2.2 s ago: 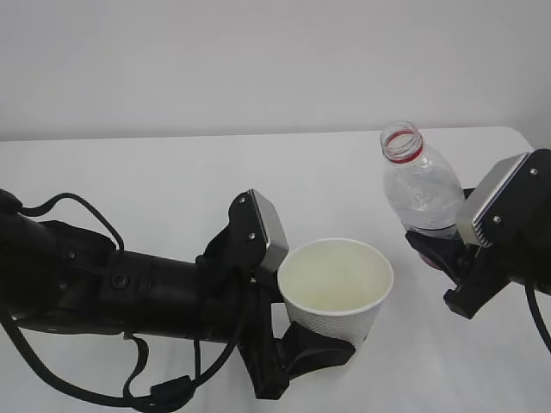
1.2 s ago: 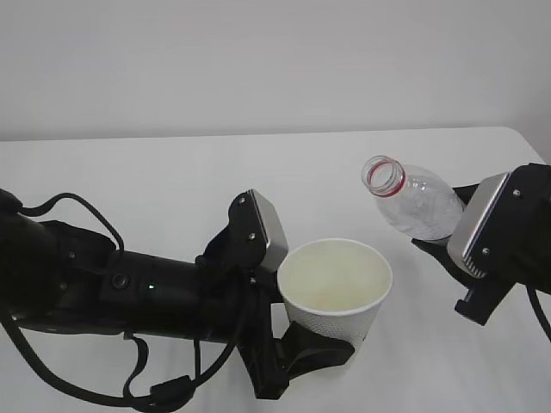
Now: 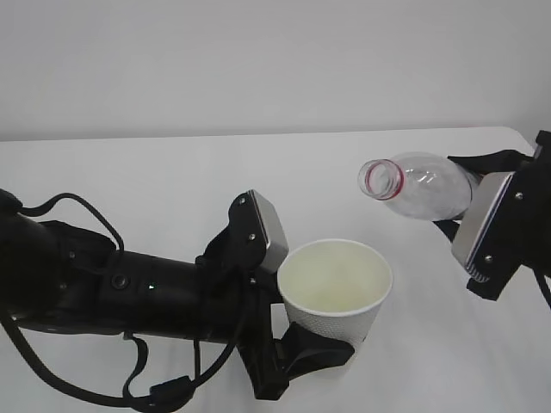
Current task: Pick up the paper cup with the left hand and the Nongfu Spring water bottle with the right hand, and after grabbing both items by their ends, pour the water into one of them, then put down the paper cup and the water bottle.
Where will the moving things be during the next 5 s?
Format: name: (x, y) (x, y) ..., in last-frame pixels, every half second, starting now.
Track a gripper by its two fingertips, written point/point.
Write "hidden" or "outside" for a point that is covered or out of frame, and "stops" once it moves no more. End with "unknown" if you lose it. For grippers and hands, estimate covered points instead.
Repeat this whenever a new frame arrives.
clear water bottle with red label: (439, 189) (442, 181) (443, 174) (443, 167) (443, 166) (444, 159) (445, 159) (445, 154) stops
robot's right gripper: (431, 209)/(452, 165) (438, 201)/(457, 156) (443, 190)/(461, 145) (443, 181)/(462, 135) (443, 179)/(461, 133) (443, 171)/(462, 124) (444, 170)/(461, 124) (444, 164)/(462, 118) stops

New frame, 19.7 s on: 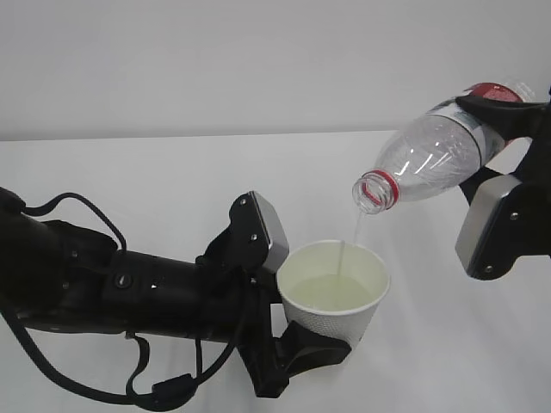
white paper cup: (332, 303) (332, 303) (332, 303) (337, 295) (337, 288) (336, 283) stops
clear water bottle with red label: (447, 145) (447, 145) (447, 144) (450, 137) (459, 122) (469, 108) (473, 113) (473, 149) (466, 182) (464, 196) (446, 189)
robot's left gripper: (321, 302)/(341, 348) (320, 303)/(341, 348) (320, 303)/(341, 348) (329, 298)/(350, 344) (330, 284)/(353, 327) stops
robot's right gripper: (449, 151)/(464, 104) (449, 150)/(464, 104) (449, 150)/(465, 104) (446, 151)/(468, 103) (440, 144)/(476, 100) (437, 138)/(479, 103) (436, 133)/(478, 112) (437, 179)/(476, 165) (432, 213)/(469, 201) (434, 221)/(471, 212) (418, 212)/(453, 204)

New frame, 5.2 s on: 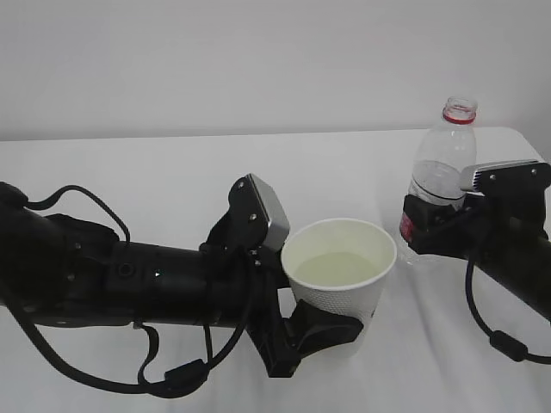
white paper cup: (338, 283) (338, 283) (338, 283) (338, 283) (337, 280) (337, 269) (337, 258) (333, 243) (323, 241) (290, 218) (274, 203)
clear water bottle with red label: (437, 185) (432, 180) (425, 179) (419, 181) stops
robot's left gripper: (330, 284)/(353, 326) (330, 284)/(353, 326) (330, 284)/(353, 326) (330, 284)/(353, 326) (329, 281)/(353, 322) (332, 268)/(358, 306) (332, 259)/(359, 295) (329, 246)/(356, 282) (319, 246)/(347, 280) (281, 222)/(308, 248) (272, 207)/(298, 232)
robot's right gripper: (409, 205)/(443, 199) (400, 198)/(439, 191) (392, 204)/(436, 195) (397, 219)/(442, 208) (427, 206)/(477, 195) (455, 204)/(510, 192) (480, 183)/(537, 169) (487, 196)/(545, 178) stops

